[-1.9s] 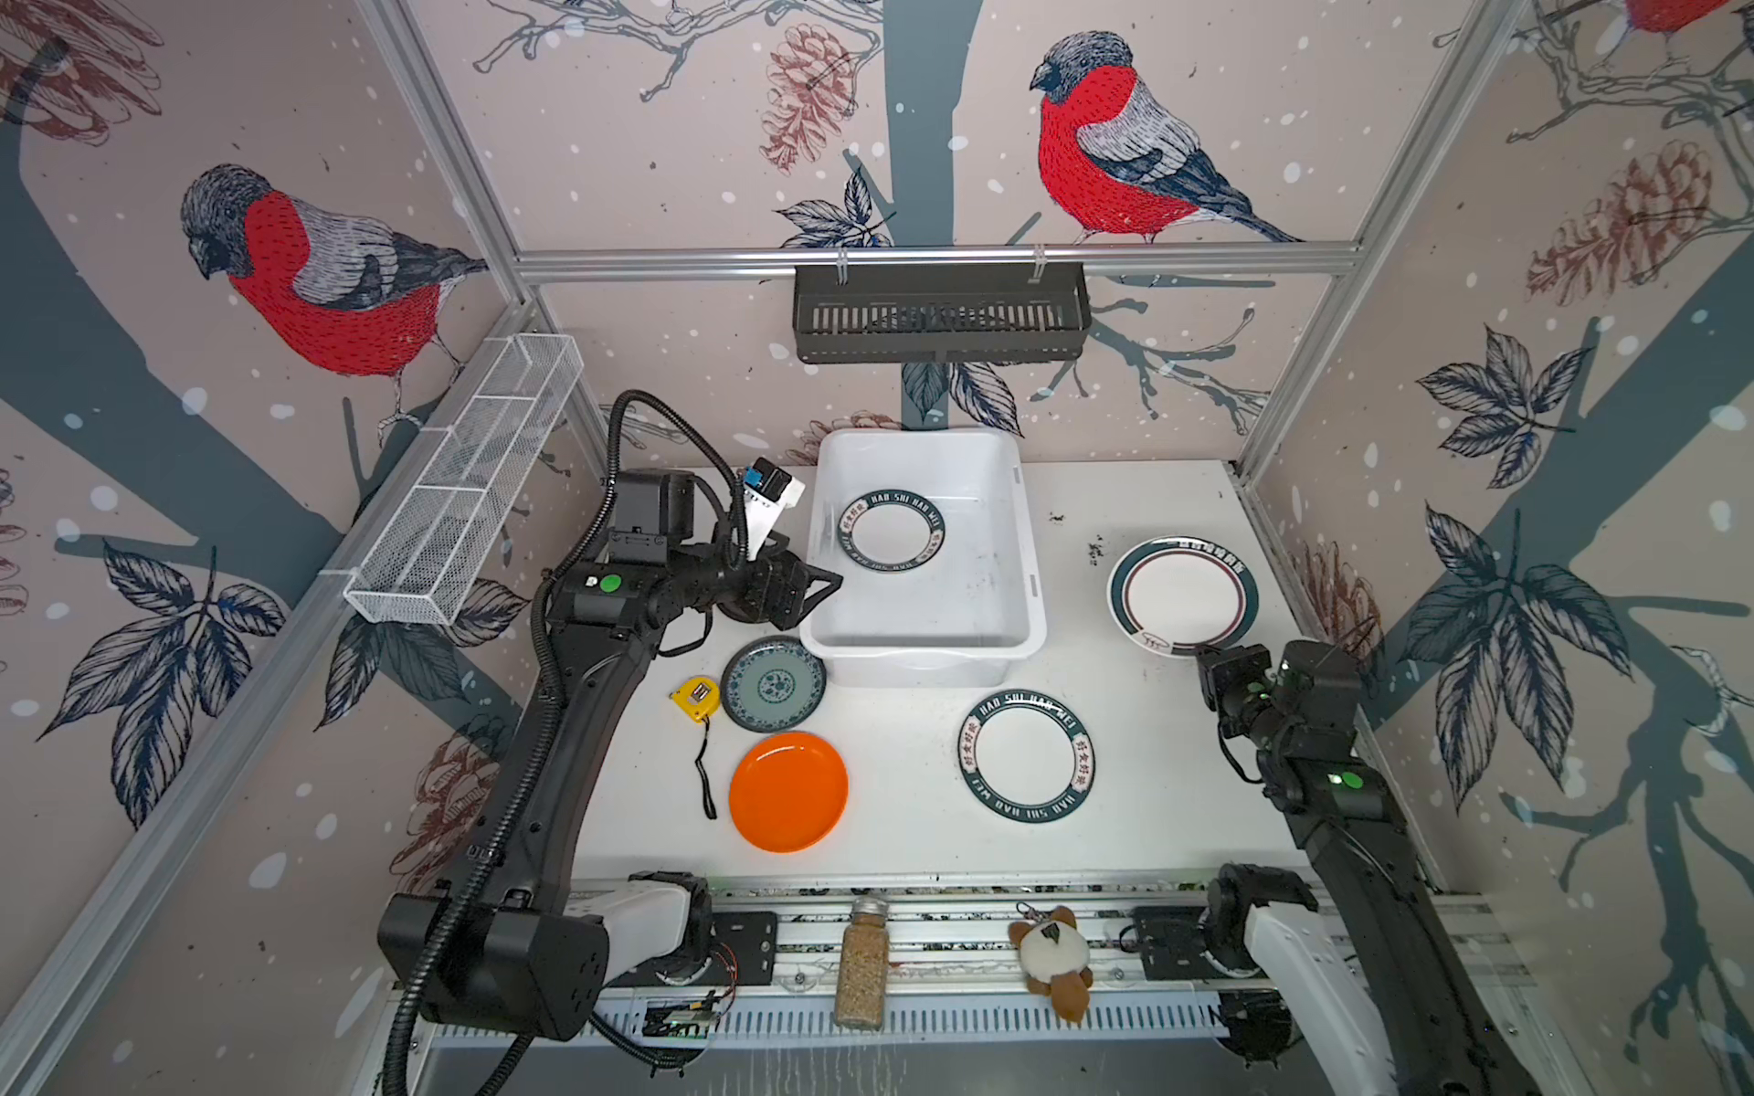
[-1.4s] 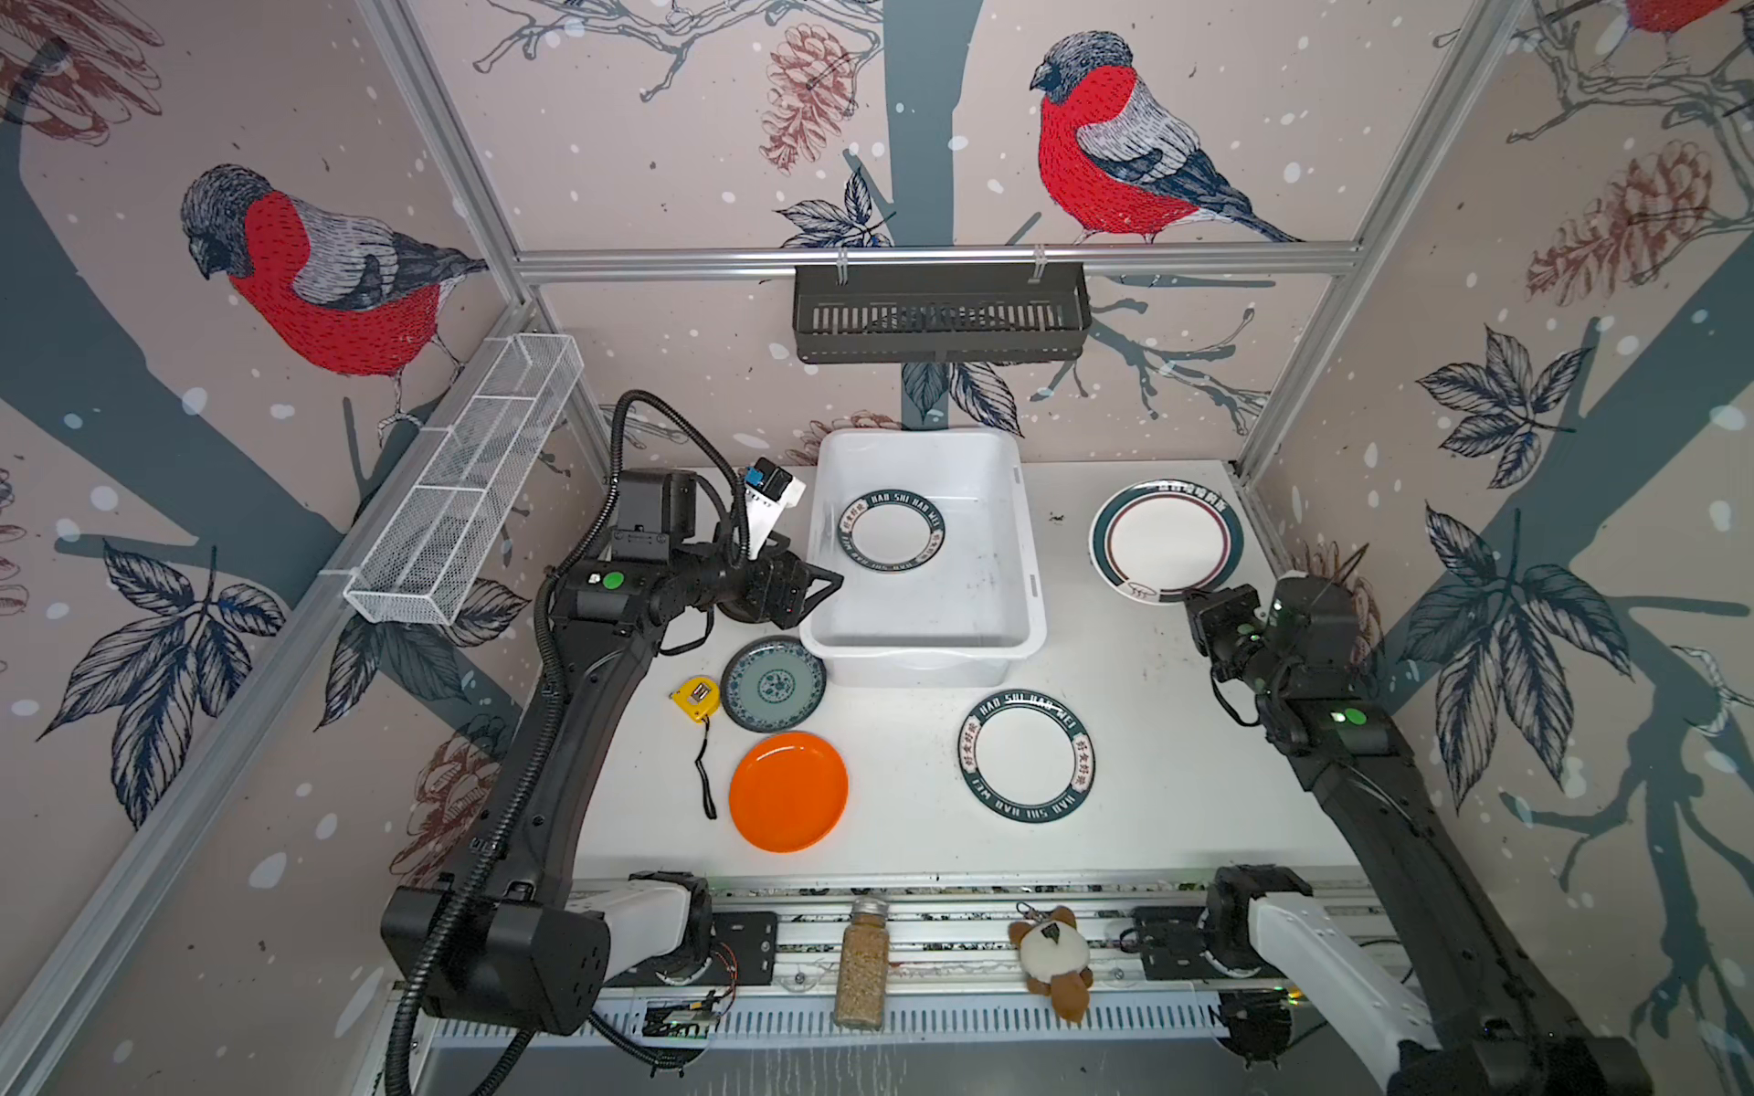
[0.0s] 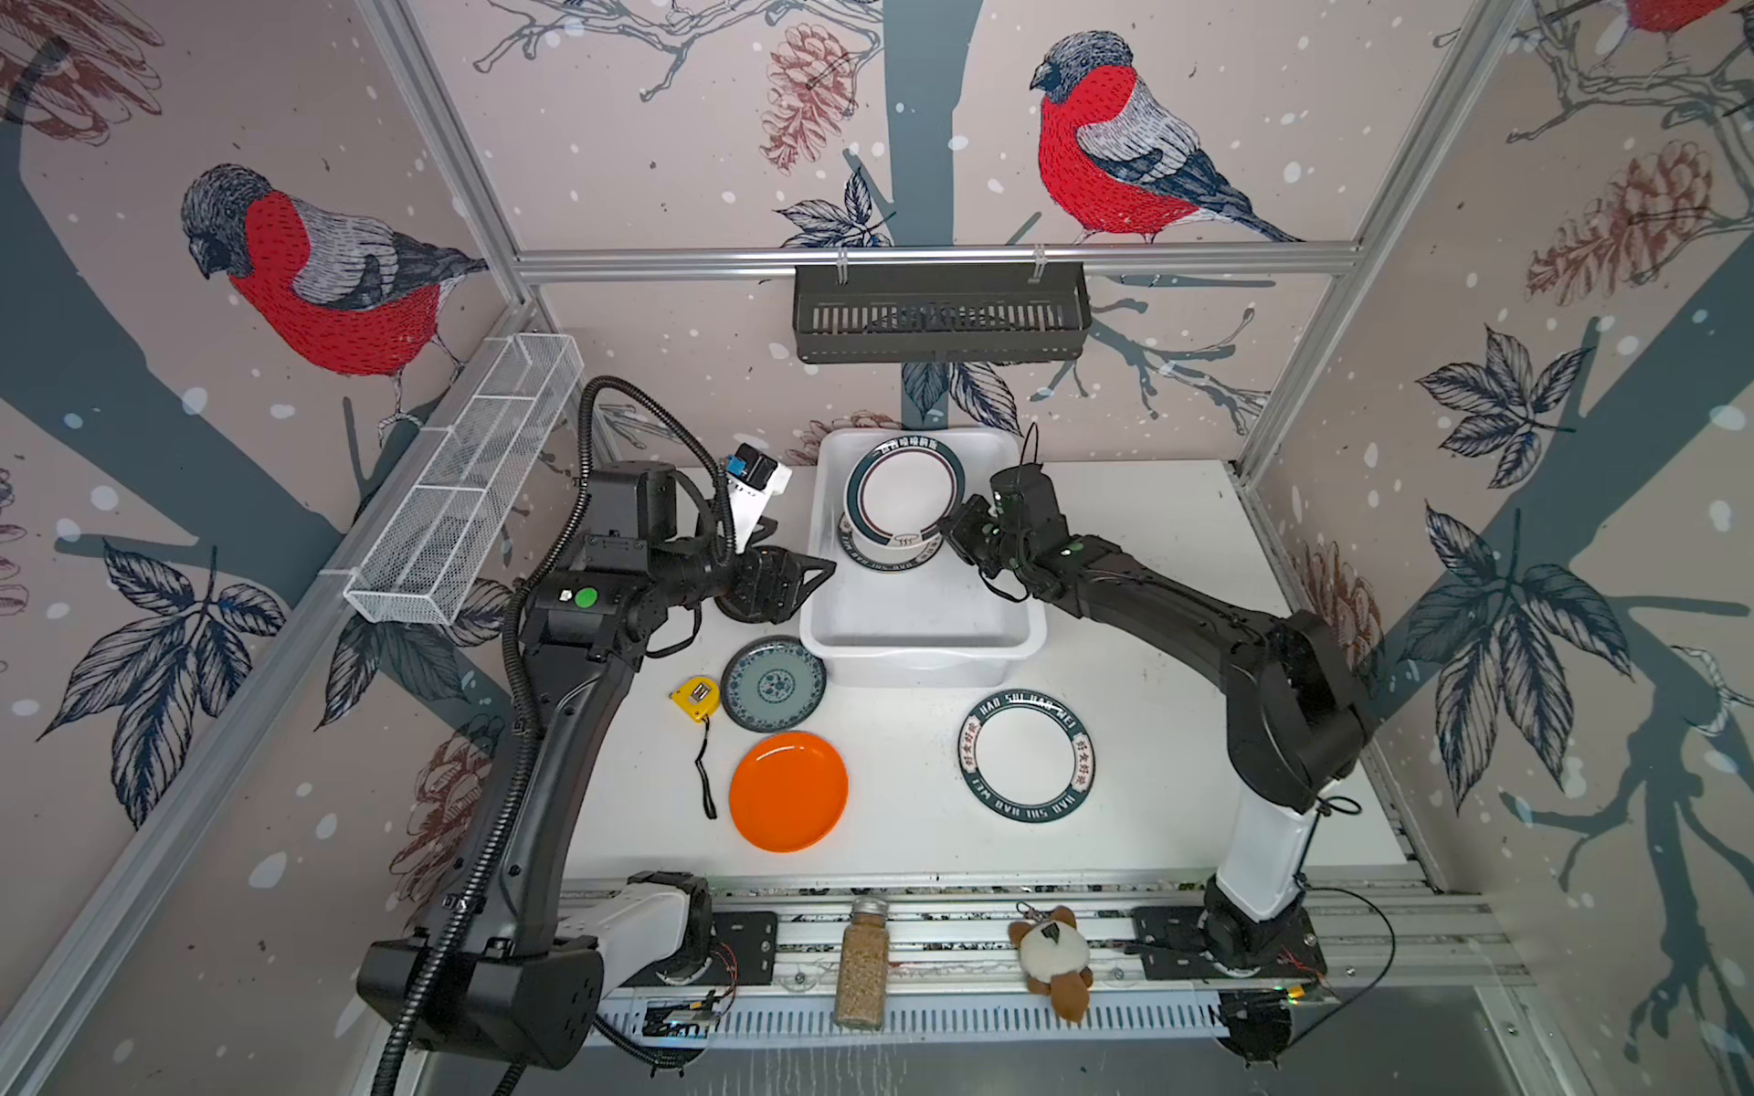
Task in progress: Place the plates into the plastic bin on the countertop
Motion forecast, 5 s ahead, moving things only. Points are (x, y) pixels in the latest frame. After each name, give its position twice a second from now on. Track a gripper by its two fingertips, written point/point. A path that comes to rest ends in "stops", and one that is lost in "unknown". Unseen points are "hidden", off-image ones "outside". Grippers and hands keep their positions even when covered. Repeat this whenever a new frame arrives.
white plate with green and red rim: (904, 490) (891, 504) (888, 507) (891, 518) stops

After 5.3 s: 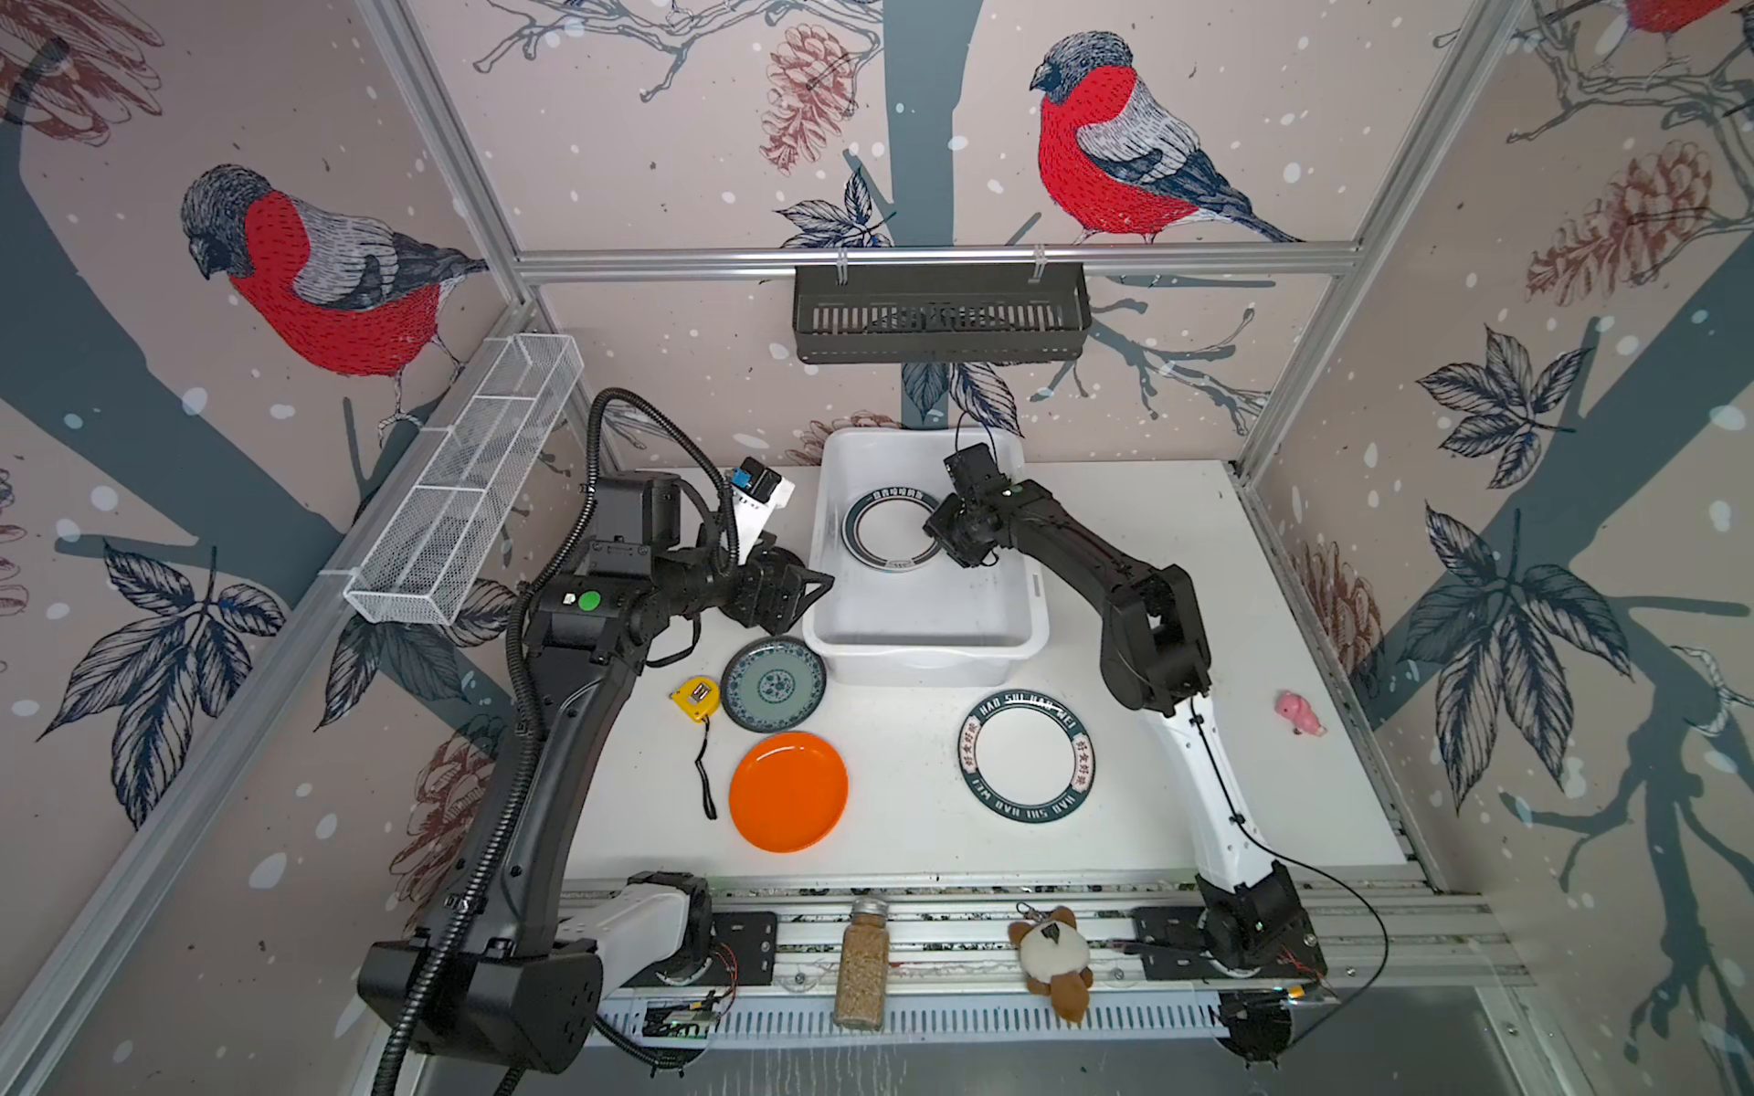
robot's left gripper: (776, 540)/(830, 580) (776, 541)/(830, 581) (777, 540)/(831, 580) (777, 540)/(831, 581) (772, 537)/(828, 575) (770, 537)/(827, 574) (769, 541)/(825, 579) (768, 546)/(824, 585) (774, 561)/(827, 598) (775, 575)/(828, 613) (775, 575)/(829, 613)
robot's right gripper: (928, 530)/(948, 549) (925, 541)/(944, 560) (916, 533)/(935, 553) (920, 530)/(941, 550) (927, 505)/(951, 525) (920, 499)/(945, 517) (888, 484)/(915, 495) (949, 561)/(981, 565) (1099, 639)/(1128, 657) (1097, 694)/(1125, 717) (1104, 717)/(1132, 744)

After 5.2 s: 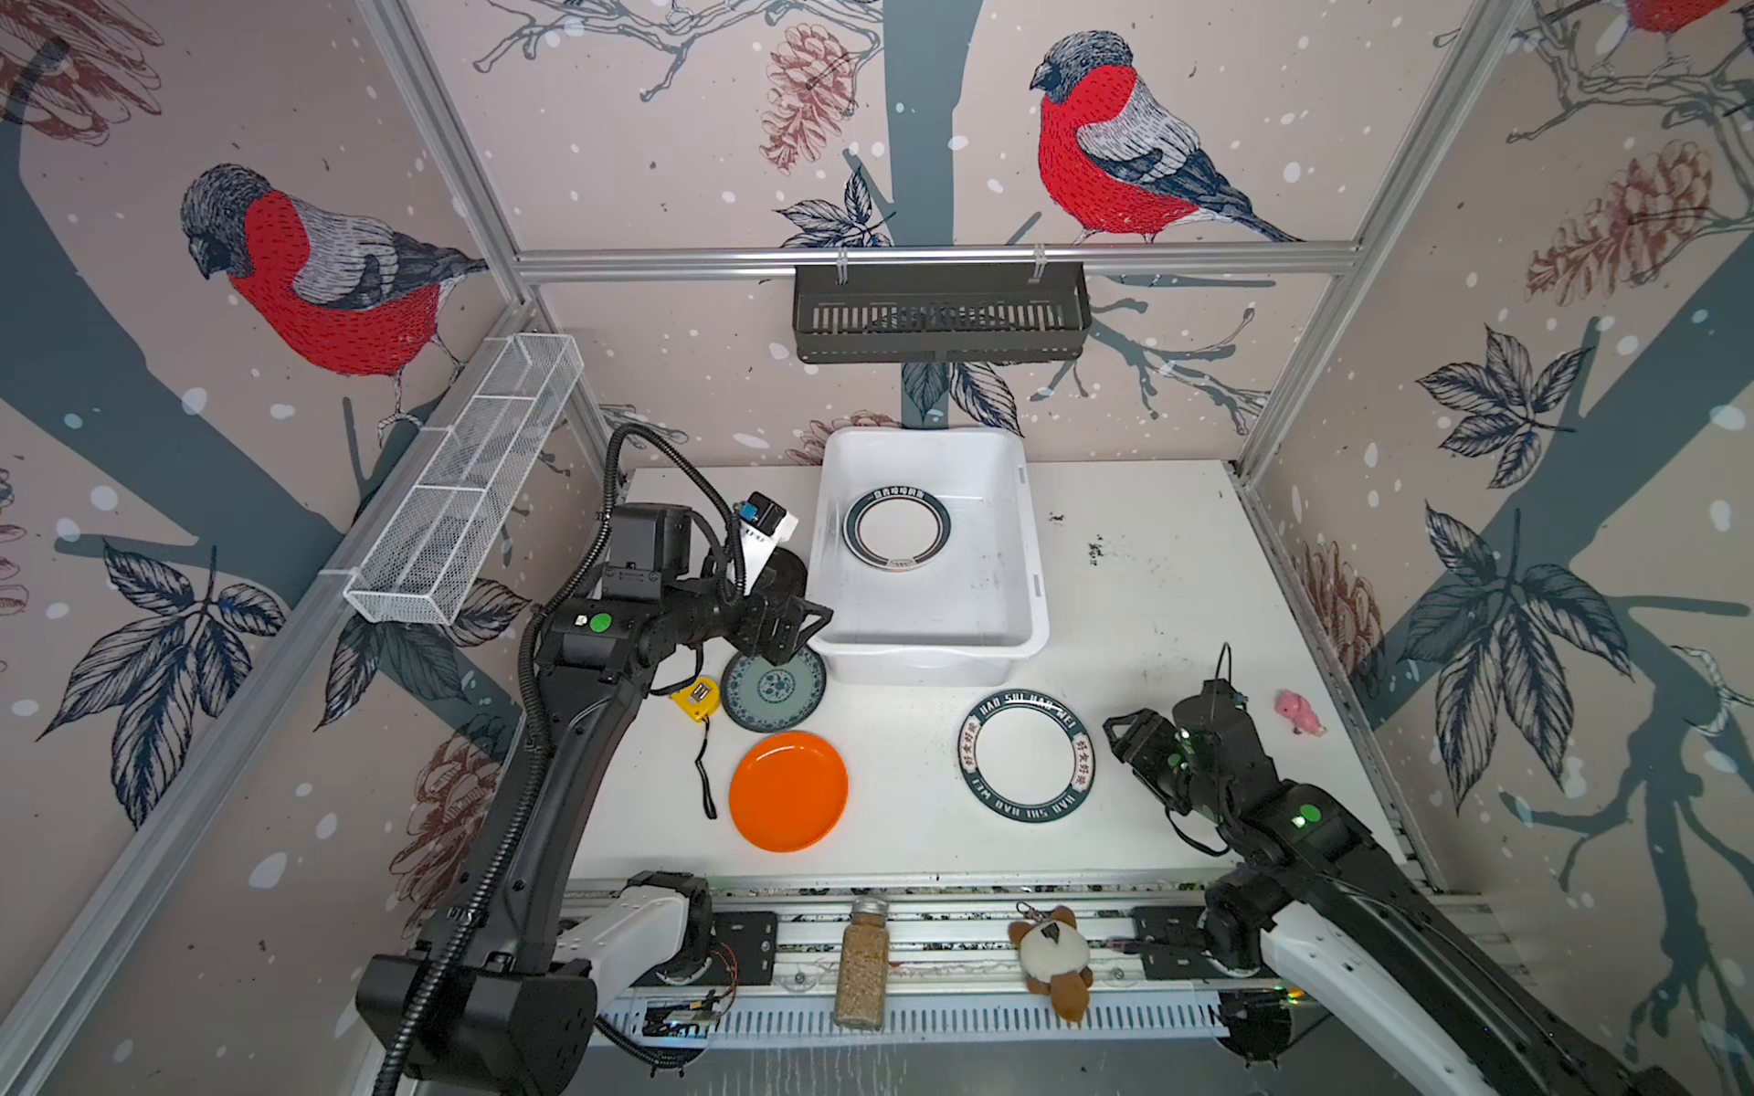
robot's right gripper: (1107, 725)/(1135, 753) (1082, 750)/(1108, 776) (1082, 752)/(1105, 774) (1085, 754)/(1102, 770) (1073, 752)/(1088, 765) (1072, 751)/(1084, 761) (1078, 755)/(1088, 764) (1074, 756)/(1080, 760) (1078, 756)/(1081, 759) (1083, 748)/(1085, 750) (1100, 743)/(1102, 744)

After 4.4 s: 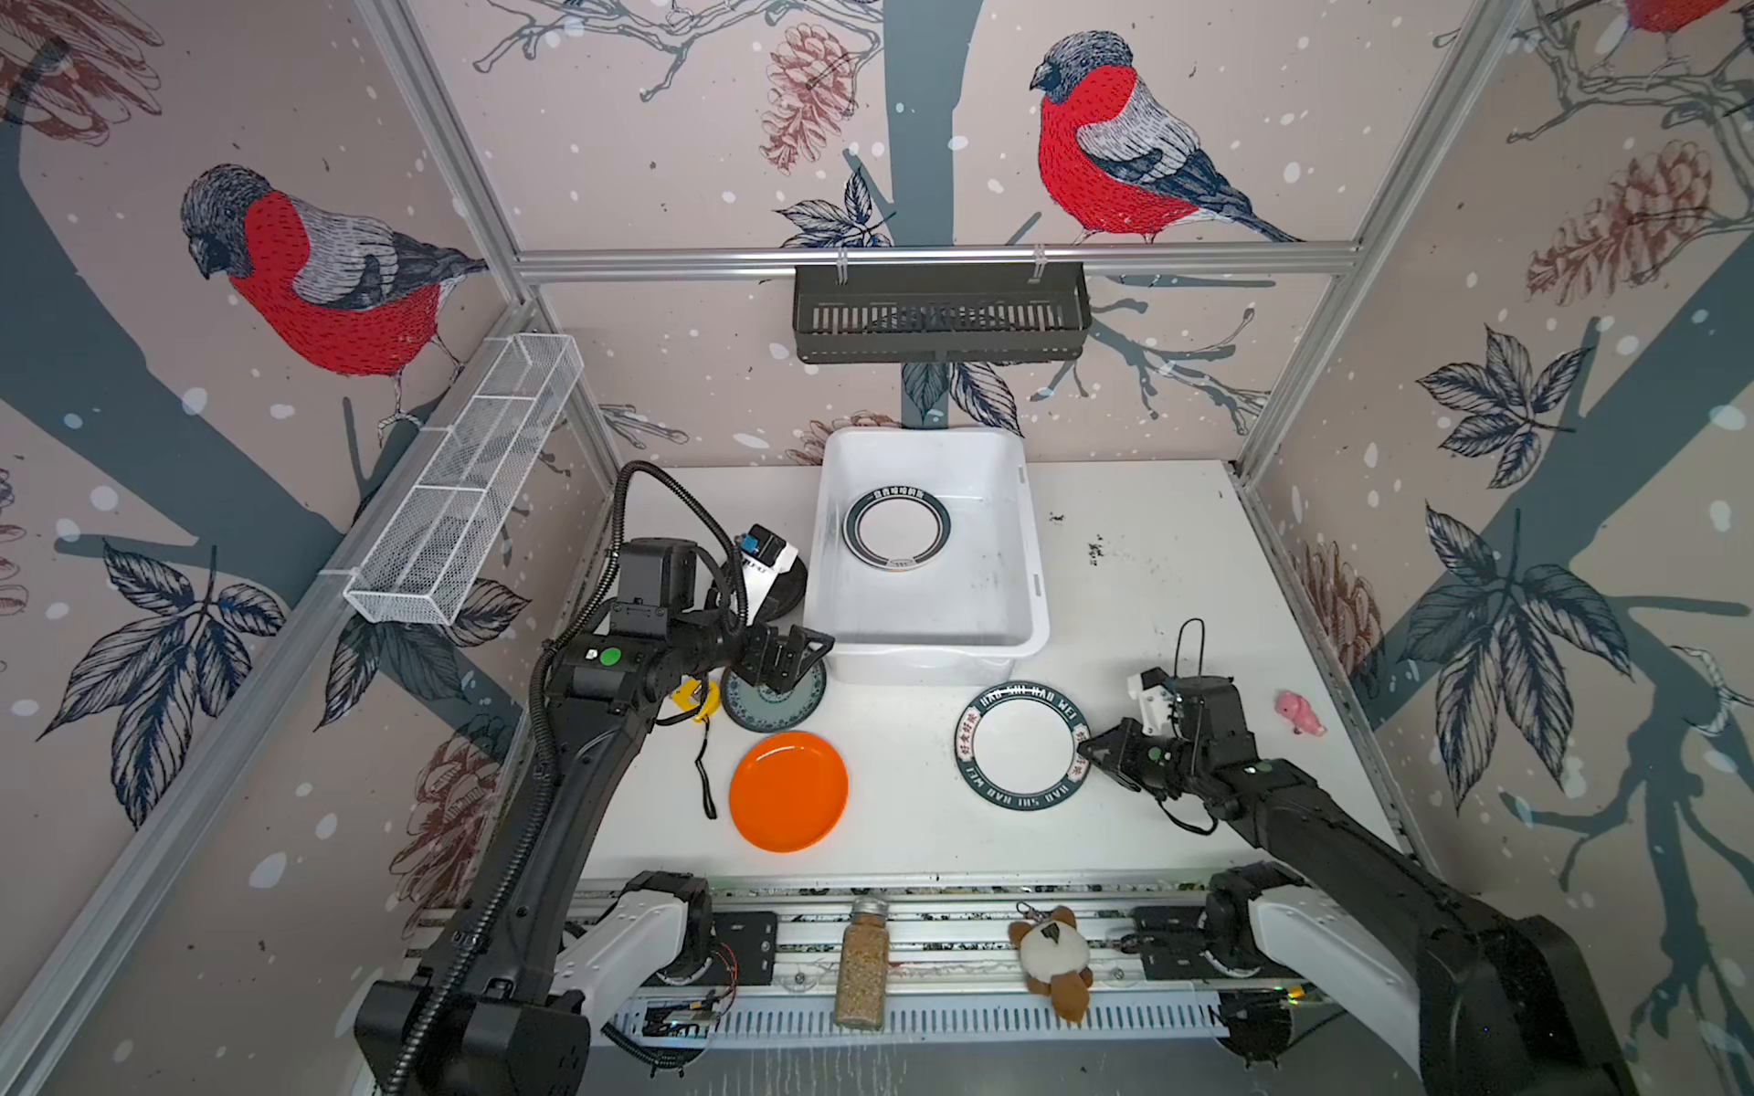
white plate with green lettered rim: (1022, 745) (1039, 743) (1072, 730) (1107, 718) (1159, 680) (1176, 655) (1172, 598) (1128, 544) (1013, 506) (950, 499) (922, 506)
robot's left gripper: (778, 606)/(831, 642) (778, 602)/(831, 638) (778, 602)/(831, 638) (778, 598)/(831, 634) (779, 594)/(831, 632) (779, 597)/(832, 634) (780, 600)/(832, 637) (776, 592)/(830, 628) (767, 574)/(824, 610) stops
robot's right gripper: (1081, 749)/(1083, 750) (1096, 746)/(1098, 748) (1124, 740)/(1126, 742) (1162, 731)/(1165, 733) (1212, 702)/(1215, 705) (1231, 679)/(1233, 682) (1236, 635)/(1238, 638) (1189, 562)/(1191, 565) (1065, 510)/(1068, 512) (996, 501)/(999, 503) (969, 512)/(971, 514)

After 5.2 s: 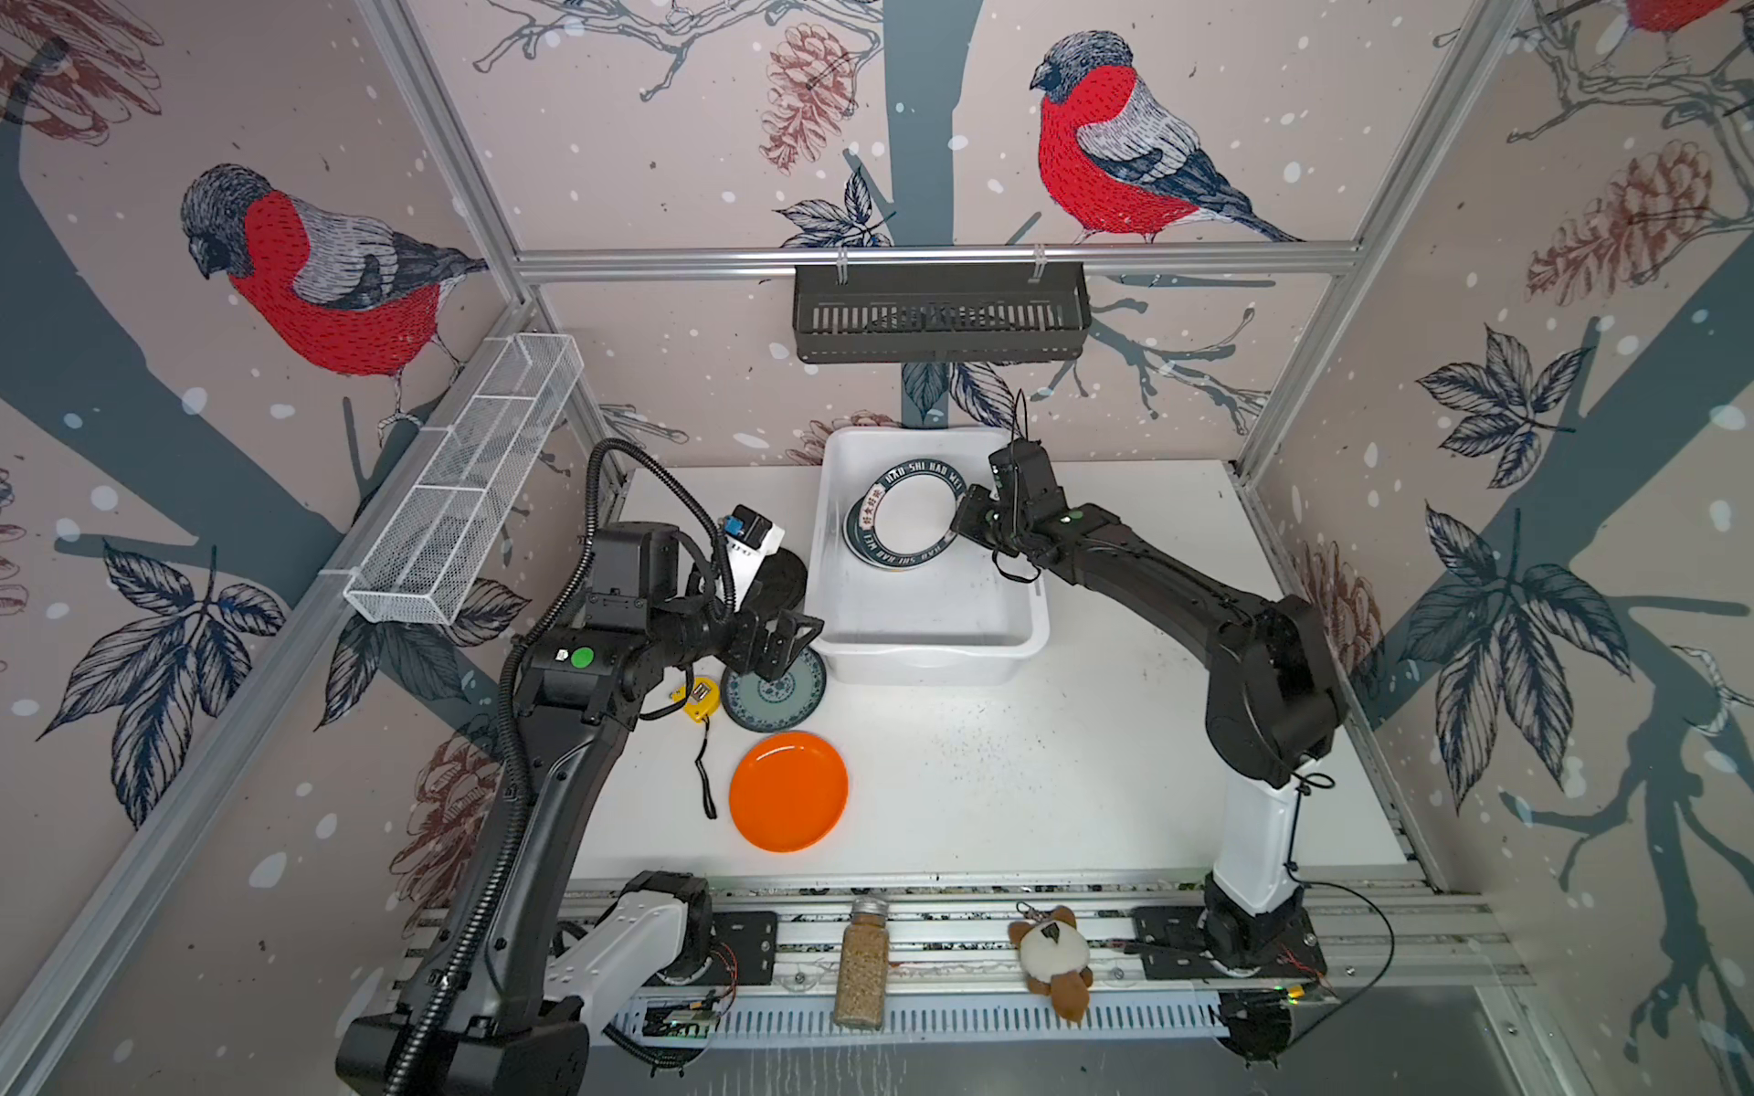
robot's left gripper: (762, 587)/(820, 624) (762, 587)/(820, 624) (759, 584)/(818, 621) (759, 583)/(817, 621) (759, 582)/(818, 619) (759, 582)/(818, 619) (759, 581)/(818, 619) (759, 581)/(818, 618) (745, 592)/(808, 622) (716, 609)/(781, 614) (745, 586)/(797, 576)
robot's right gripper: (958, 513)/(961, 514) (941, 508)/(943, 509) (943, 517)/(945, 518) (943, 522)/(945, 523) (938, 523)/(941, 525) (936, 526)/(942, 531) (932, 532)/(942, 540) (934, 526)/(945, 534) (942, 495)/(955, 502) (991, 543)/(1004, 549) (1068, 595)/(1082, 602)

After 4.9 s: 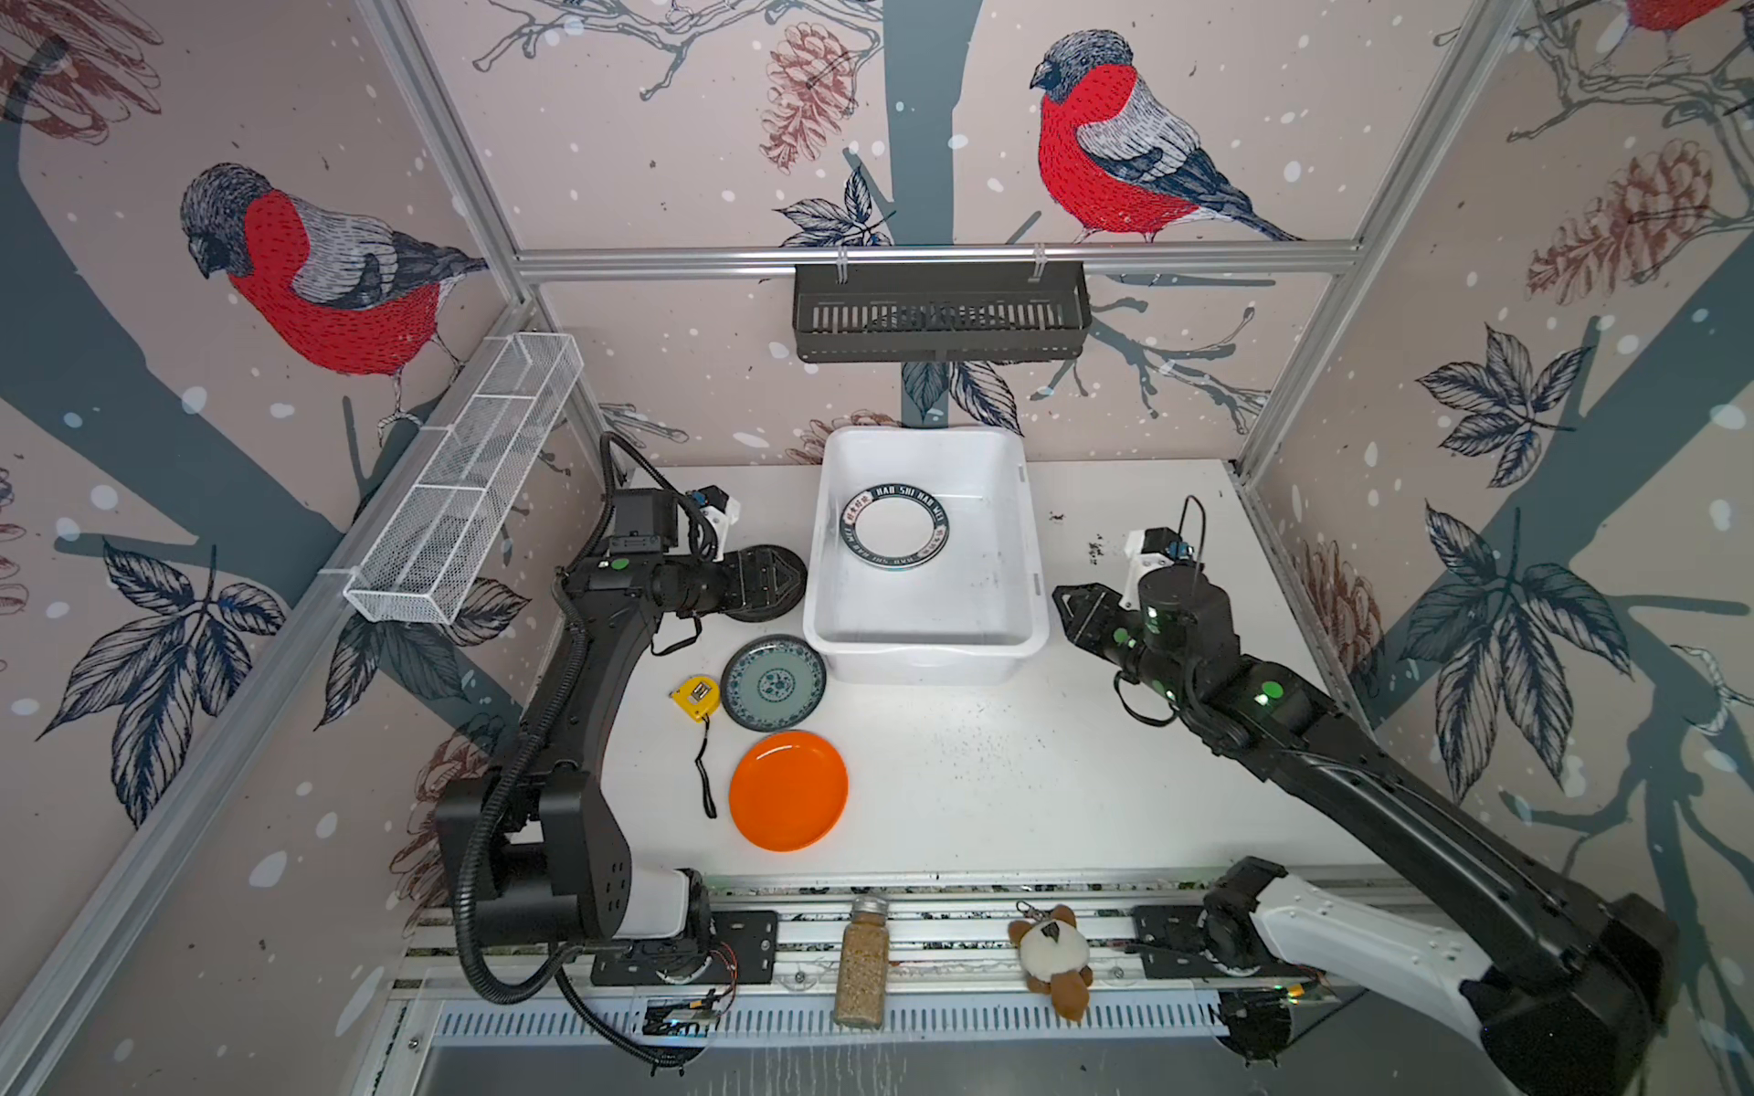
robot's left gripper: (743, 588)/(796, 579) (740, 592)/(786, 577) (727, 605)/(766, 587) (715, 611)/(749, 592) (712, 609)/(741, 593) (719, 602)/(742, 586) (726, 596)/(743, 584) (737, 589)/(754, 578) (751, 586)/(766, 576) stops
robot's right gripper: (1056, 591)/(1069, 598) (1091, 605)/(1105, 613) (1086, 606)/(1099, 614) (1080, 607)/(1092, 615) (1076, 606)/(1089, 614) stops

